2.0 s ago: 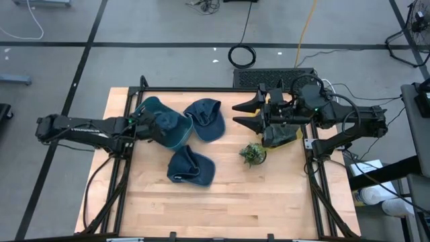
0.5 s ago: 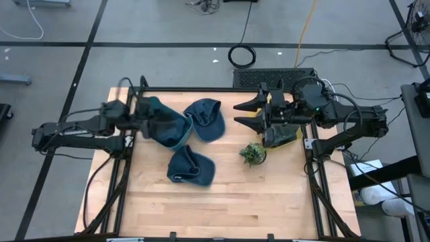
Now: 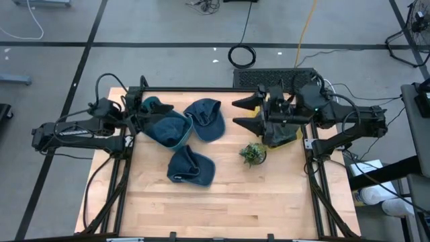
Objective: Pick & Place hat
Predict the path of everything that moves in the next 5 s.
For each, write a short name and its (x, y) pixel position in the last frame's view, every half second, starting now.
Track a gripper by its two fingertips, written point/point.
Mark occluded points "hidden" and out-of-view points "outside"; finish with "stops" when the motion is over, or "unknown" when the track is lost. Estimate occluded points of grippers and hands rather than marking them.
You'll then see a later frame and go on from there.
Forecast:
robot's right gripper: (233, 119)/(232, 104) (231, 90)/(239, 78) (231, 92)/(244, 85) (216, 109)/(228, 104) (216, 117)/(228, 112) stops

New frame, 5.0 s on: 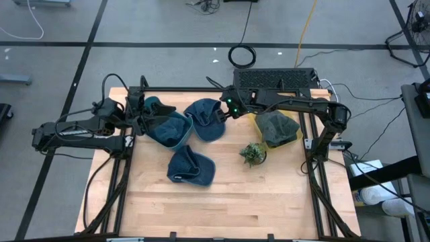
robot's right gripper: (216, 117)/(228, 112) (219, 116)/(232, 112) (220, 122)/(233, 120) (218, 123)/(230, 122) (217, 126)/(228, 125) (216, 129)/(227, 128) (219, 129)/(225, 129) (221, 129)/(222, 129) (222, 129)/(222, 129) (228, 126)/(228, 126) (231, 120)/(231, 120)

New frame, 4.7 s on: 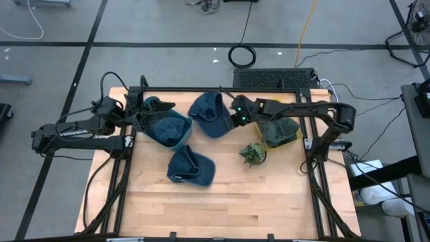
navy blue baseball cap: (210, 115) (212, 118) (217, 114) (219, 105) (209, 105) (205, 106) (204, 105) (204, 105) (204, 105) (206, 116) (205, 121)
robot's left gripper: (175, 104)/(167, 113) (175, 105)/(167, 114) (176, 103)/(171, 111) (176, 101)/(172, 108) (175, 100)/(172, 107) (176, 102)/(172, 109) (177, 105)/(173, 111) (181, 110)/(179, 117) (183, 114)/(179, 121) (183, 111)/(177, 119) (180, 102)/(178, 112)
robot's right gripper: (228, 122)/(228, 122) (231, 121)/(231, 121) (238, 119)/(238, 119) (245, 108)/(245, 108) (236, 112)/(236, 112) (231, 112)/(231, 112) (231, 112)/(231, 112) (230, 110)/(230, 110) (229, 110)/(229, 110) (230, 118)/(230, 118) (231, 128)/(231, 128)

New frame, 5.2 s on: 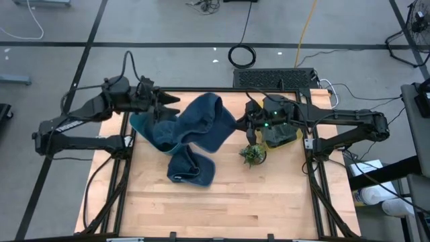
navy blue baseball cap: (204, 122) (204, 120) (204, 123) (204, 126) (202, 127) (194, 124) (184, 121) (173, 117) (163, 114) (160, 113) (156, 115)
robot's left gripper: (180, 100)/(179, 111) (188, 101)/(187, 115) (197, 108)/(198, 120) (198, 111)/(197, 122) (198, 113)/(198, 116) (198, 115)/(198, 115) (182, 102)/(182, 102) (169, 97)/(169, 97) (160, 105)/(160, 105) (159, 102)/(159, 102) (157, 106)/(157, 106)
robot's right gripper: (230, 126)/(230, 126) (229, 122)/(229, 122) (229, 126)/(229, 126) (229, 129)/(229, 129) (230, 129)/(230, 129) (231, 131)/(231, 130) (236, 119)/(237, 112) (237, 102)/(237, 90) (237, 100)/(238, 88) (236, 102)/(237, 91) (236, 106)/(237, 94)

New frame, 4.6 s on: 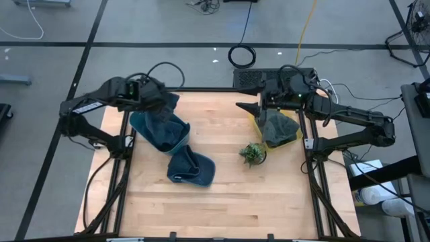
navy blue baseball cap: (160, 113) (156, 115) (151, 118) (149, 121) (156, 127) (163, 134) (165, 135) (164, 134) (163, 131) stops
robot's left gripper: (160, 102)/(160, 102) (155, 108)/(155, 108) (143, 101)/(143, 101) (141, 106)/(141, 106) (156, 116)/(156, 116) (167, 126)/(167, 126) (167, 128)/(168, 128) (168, 132)/(168, 132) (163, 129)/(170, 136) (168, 126)/(176, 134) (165, 112)/(169, 120)
robot's right gripper: (236, 103)/(237, 91) (236, 106)/(237, 95) (236, 107)/(237, 95) (236, 107)/(237, 95) (236, 107)/(237, 95) (236, 109)/(237, 97) (237, 111)/(238, 99) (237, 111)/(238, 99) (237, 110)/(238, 98) (236, 110)/(238, 100) (241, 120)/(242, 113)

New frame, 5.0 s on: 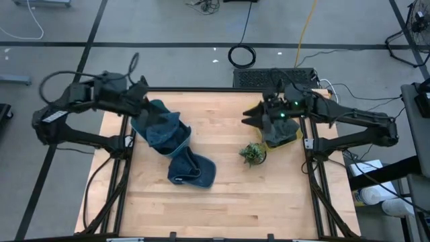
blue baseball cap with small logo: (191, 169) (191, 169) (191, 169) (191, 169) (191, 169) (191, 169) (191, 170) (191, 171) (191, 172) (195, 168) (202, 161)
robot's left gripper: (165, 112)/(169, 120) (164, 110)/(165, 118) (164, 108)/(166, 116) (164, 117)/(164, 124) (164, 118)/(164, 124) (164, 118)/(164, 125) (164, 118)/(164, 125) (164, 118)/(164, 125) (164, 119)/(163, 127) (163, 121)/(162, 130) (164, 119)/(160, 133)
robot's right gripper: (241, 120)/(242, 113) (243, 143)/(245, 140) (231, 143)/(238, 139) (218, 146)/(225, 141) (213, 151)/(220, 145) (208, 158)/(214, 151) (207, 168)/(211, 160) (205, 169)/(209, 160) (206, 167)/(207, 165) (208, 169)/(208, 169) (218, 160)/(218, 160)

